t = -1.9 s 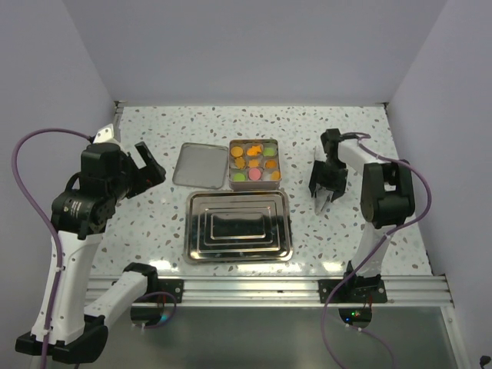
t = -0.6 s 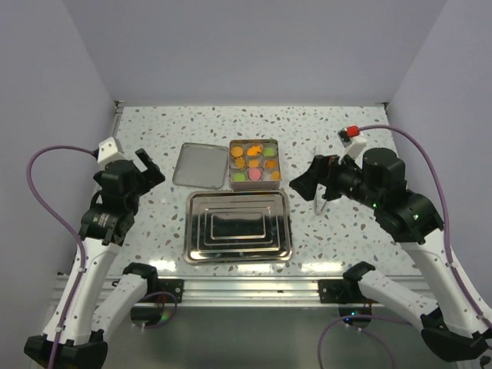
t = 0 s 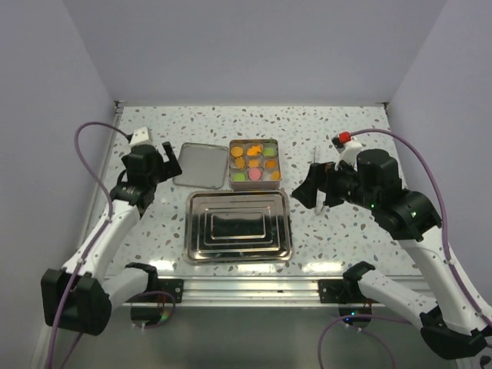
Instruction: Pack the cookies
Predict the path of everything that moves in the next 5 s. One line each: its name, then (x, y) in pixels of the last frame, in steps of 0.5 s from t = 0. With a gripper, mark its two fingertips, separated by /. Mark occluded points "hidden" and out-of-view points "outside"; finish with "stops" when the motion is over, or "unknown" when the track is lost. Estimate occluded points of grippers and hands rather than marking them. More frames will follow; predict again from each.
pink bunny tin lid: (201, 165) (201, 165) (201, 165) (199, 161) (188, 125) (208, 122) (204, 128) (204, 135) (194, 109) (193, 114) (254, 103)
robot's left gripper: (148, 170)/(174, 162) (162, 156)/(183, 152) (172, 162)/(182, 160) (174, 161)/(174, 161) (153, 122)/(153, 122) (178, 117)/(178, 117) (172, 123)/(172, 123) (190, 128)/(190, 128) (187, 130)/(187, 130) (189, 134)/(195, 137) (193, 119)/(219, 135)
robot's right gripper: (294, 192)/(318, 186) (296, 191)/(322, 188) (294, 187)/(321, 185) (291, 183)/(318, 180) (236, 116)/(253, 126) (208, 88)/(221, 109) (212, 95)/(225, 117) (214, 104)/(227, 126) (220, 114)/(221, 116) (214, 99)/(215, 102) (271, 94)/(272, 96)

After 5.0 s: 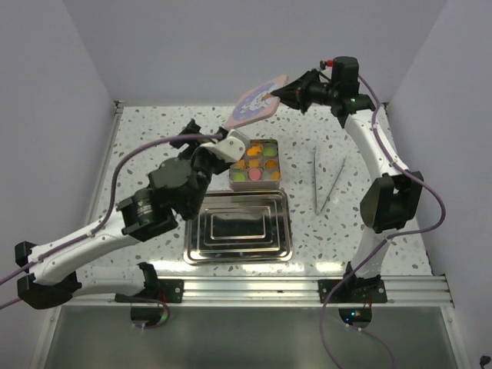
pink bunny tin lid: (256, 102) (257, 139) (257, 145) (256, 150) (257, 153) (261, 156) (261, 156) (258, 155) (250, 159) (243, 166) (239, 168)
square tin of cookies: (254, 164) (254, 164) (254, 164) (254, 164) (254, 164) (254, 164) (254, 164) (253, 164) (249, 165) (243, 168) (240, 169)
steel tray: (238, 226) (238, 226) (238, 226) (238, 226) (238, 226) (238, 226) (238, 226) (238, 226) (237, 229) (235, 234) (234, 235)
robot's left gripper: (193, 119)/(219, 135) (199, 130)/(217, 132) (220, 148)/(231, 146) (224, 159)/(234, 156) (226, 158)/(236, 154) (226, 158)/(235, 155) (226, 161)/(235, 157) (226, 162)/(234, 158) (223, 161)/(232, 158) (220, 159)/(229, 156) (218, 160)/(228, 159)
robot's right gripper: (271, 95)/(272, 97) (274, 133)/(275, 134) (272, 139)/(273, 140) (270, 143)/(271, 145) (274, 149)/(275, 151) (280, 161)/(282, 165) (281, 162)/(284, 167) (271, 164)/(277, 169) (266, 168)/(273, 172) (257, 177)/(266, 180) (253, 181)/(262, 184)

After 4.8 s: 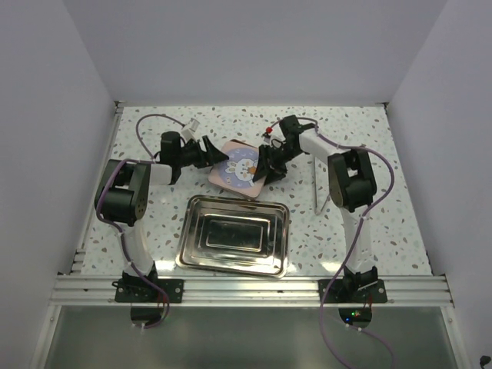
pink bunny tin lid: (240, 168) (239, 166) (237, 164) (237, 159) (238, 157) (238, 155) (237, 155) stops
square tin of cookies: (241, 169) (239, 169) (237, 167) (237, 163) (237, 161) (237, 159) stops
robot's left gripper: (219, 160)/(229, 158) (218, 160)/(228, 158) (216, 160)/(227, 158) (214, 160)/(227, 157) (214, 160)/(225, 157) (214, 159)/(225, 155) (214, 159)/(221, 155) (213, 163)/(224, 157) (211, 166)/(223, 159) (200, 170)/(214, 162) (178, 163)/(196, 155)
robot's right gripper: (253, 181)/(262, 185) (252, 179)/(261, 183) (250, 174)/(259, 180) (251, 167)/(259, 174) (250, 164)/(259, 171) (248, 159)/(260, 169) (248, 158)/(260, 168) (248, 154)/(261, 164) (246, 148)/(262, 162) (252, 142)/(269, 155) (265, 136)/(285, 147)

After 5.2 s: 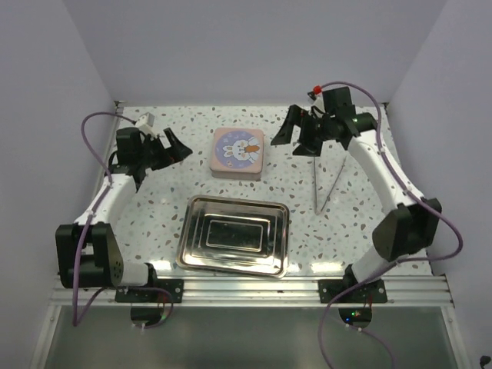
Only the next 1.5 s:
robot's left gripper: (171, 158)/(190, 151) (151, 173)/(174, 164) (129, 197)/(154, 186) (124, 194)/(150, 185)
robot's right gripper: (272, 144)/(292, 153) (292, 176)/(312, 178) (304, 192)/(324, 188) (307, 192)/(328, 186)

